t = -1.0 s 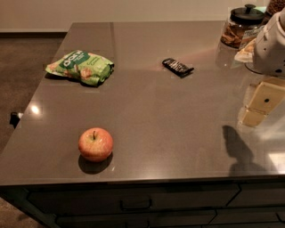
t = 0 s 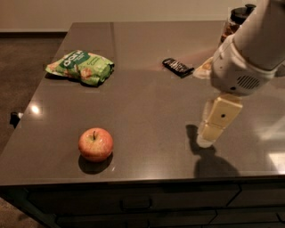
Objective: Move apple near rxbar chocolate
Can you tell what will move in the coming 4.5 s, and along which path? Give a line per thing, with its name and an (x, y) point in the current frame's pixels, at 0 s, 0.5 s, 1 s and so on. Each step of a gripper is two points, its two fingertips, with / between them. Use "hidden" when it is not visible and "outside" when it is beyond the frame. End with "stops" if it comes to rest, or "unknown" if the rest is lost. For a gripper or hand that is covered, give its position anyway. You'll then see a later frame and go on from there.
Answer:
red apple: (96, 145) (96, 145) (96, 145) (96, 145) (96, 145) (98, 136) (124, 110) (154, 89) (178, 78) (184, 76)
robot gripper: (203, 144)/(194, 75) (153, 156)/(143, 90) (126, 166)/(115, 102) (113, 176)/(102, 113) (98, 174)/(90, 129) (98, 159)/(93, 124) (121, 131)/(119, 101) (148, 106)/(149, 81) (171, 93)/(175, 73) (175, 89)/(180, 70)

